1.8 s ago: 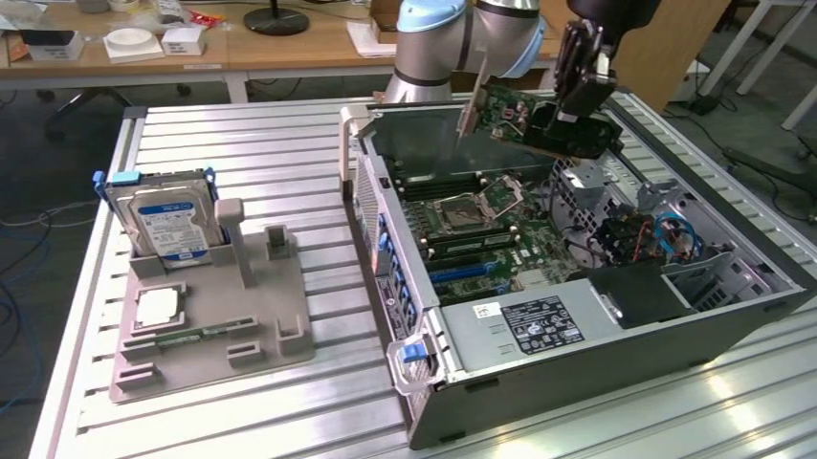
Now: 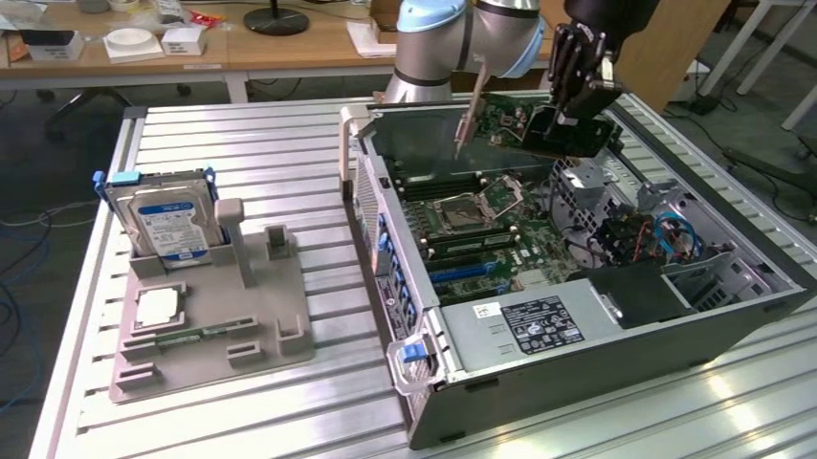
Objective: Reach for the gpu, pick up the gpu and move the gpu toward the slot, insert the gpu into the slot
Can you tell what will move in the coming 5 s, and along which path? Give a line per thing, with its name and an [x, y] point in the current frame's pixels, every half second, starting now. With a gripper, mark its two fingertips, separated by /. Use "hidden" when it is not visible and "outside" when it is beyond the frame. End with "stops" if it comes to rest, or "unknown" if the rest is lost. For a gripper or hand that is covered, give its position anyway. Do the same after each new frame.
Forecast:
green graphics card: [535, 122] [536, 124] [538, 126] [540, 128] [540, 130] [540, 132] [539, 137] [538, 143] [535, 149] [532, 152] [529, 155]
gripper: [550, 130]/[553, 140] [549, 131]/[553, 141] [557, 131]/[562, 140] [556, 132]/[562, 141] [554, 133]/[561, 142] [553, 136]/[559, 146] [552, 139]/[558, 148] [550, 144]/[556, 154] [548, 150]/[554, 159] [546, 152]/[552, 162] [542, 155]/[549, 164]

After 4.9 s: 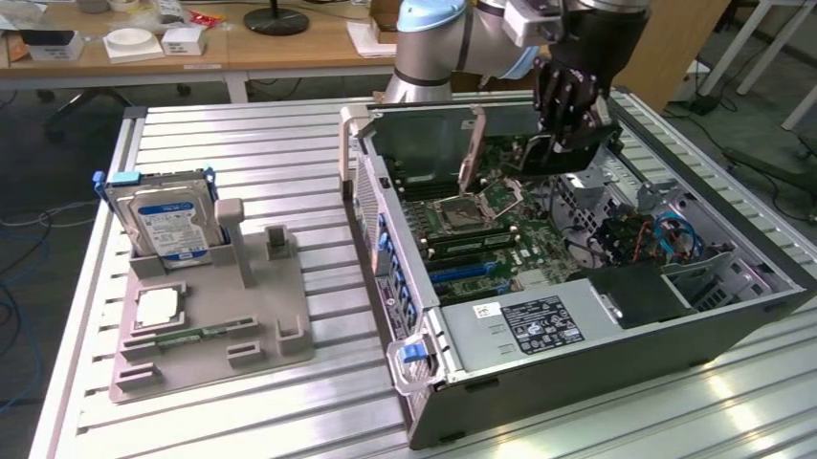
green graphics card: [530, 154] [525, 158] [521, 162] [516, 166] [509, 169] [505, 171] [502, 173] [500, 176] [498, 179] [496, 184] [493, 189]
gripper: [543, 154]/[549, 164] [539, 157]/[546, 166] [532, 161]/[538, 171] [529, 165]/[535, 174] [523, 167]/[529, 177] [519, 169]/[525, 178] [516, 171]/[522, 181] [513, 174]/[519, 184] [511, 177]/[517, 187] [509, 183]/[515, 192] [508, 188]/[513, 197]

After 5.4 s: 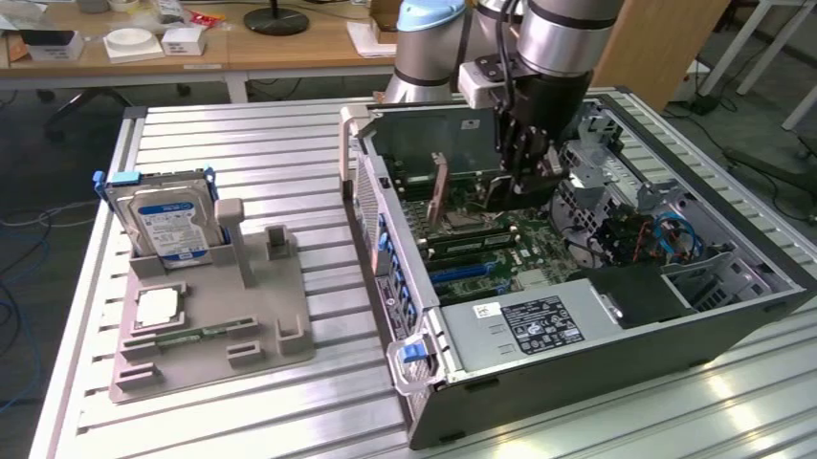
green graphics card: [492, 193] [490, 196] [489, 199] [487, 204] [484, 209] [483, 215] [481, 222] [479, 227] [477, 231] [476, 235] [473, 239]
gripper: [506, 192]/[512, 202] [504, 196]/[510, 206] [504, 199]/[510, 209] [501, 203]/[506, 213] [497, 208]/[503, 218] [496, 214]/[502, 224] [494, 220]/[500, 230] [493, 225]/[499, 235] [492, 229]/[497, 239] [490, 233]/[495, 243] [487, 238]/[492, 248]

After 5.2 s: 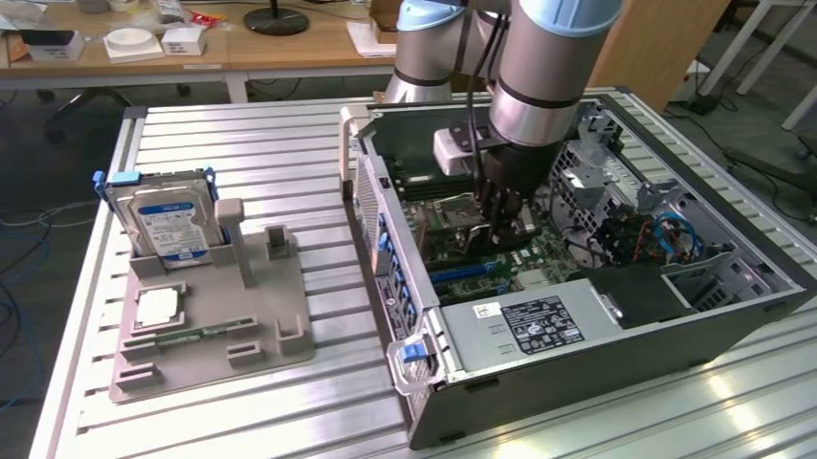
gripper: [486, 239]/[491, 249] [484, 243]/[489, 253] [483, 244]/[488, 255] [482, 245]/[487, 255] [480, 245]/[485, 255] [478, 246]/[483, 256] [476, 247]/[481, 257] [475, 248]/[480, 258] stops

